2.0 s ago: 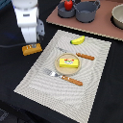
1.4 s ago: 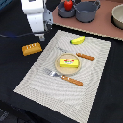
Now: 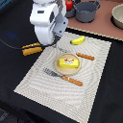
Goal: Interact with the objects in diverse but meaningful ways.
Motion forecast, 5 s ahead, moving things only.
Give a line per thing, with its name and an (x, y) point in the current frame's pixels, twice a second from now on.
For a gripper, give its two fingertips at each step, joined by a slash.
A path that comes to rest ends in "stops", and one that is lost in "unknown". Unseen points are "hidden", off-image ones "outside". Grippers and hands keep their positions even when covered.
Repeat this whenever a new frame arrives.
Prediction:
yellow toy banana: (78, 41) (78, 41) (78, 41) (78, 41) (78, 41) (78, 41) (78, 41) (78, 41) (78, 41) (79, 41) (78, 37)
gripper: (55, 43)/(61, 30) (63, 42)/(69, 30) (70, 43)/(75, 31) (71, 42)/(73, 30) (73, 38)/(72, 27) (73, 42)/(72, 30) (74, 44)/(73, 33) (78, 45)/(76, 34) (79, 46)/(76, 35) (79, 43)/(78, 40) (79, 38)/(79, 35)

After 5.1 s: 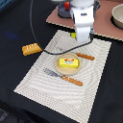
yellow toy banana: (78, 36) (71, 32) (63, 35) (54, 41) (48, 47) (46, 50) (44, 53) (43, 54) stops
gripper: (78, 36)/(78, 33) (72, 29)/(72, 27) (64, 36)/(64, 33) (53, 42)/(54, 40) (47, 46)/(47, 43) (44, 51)/(44, 48) (43, 54)/(44, 51) (43, 56)/(44, 49) (47, 53)/(47, 41) (51, 38)/(51, 26) (50, 31)/(53, 19)

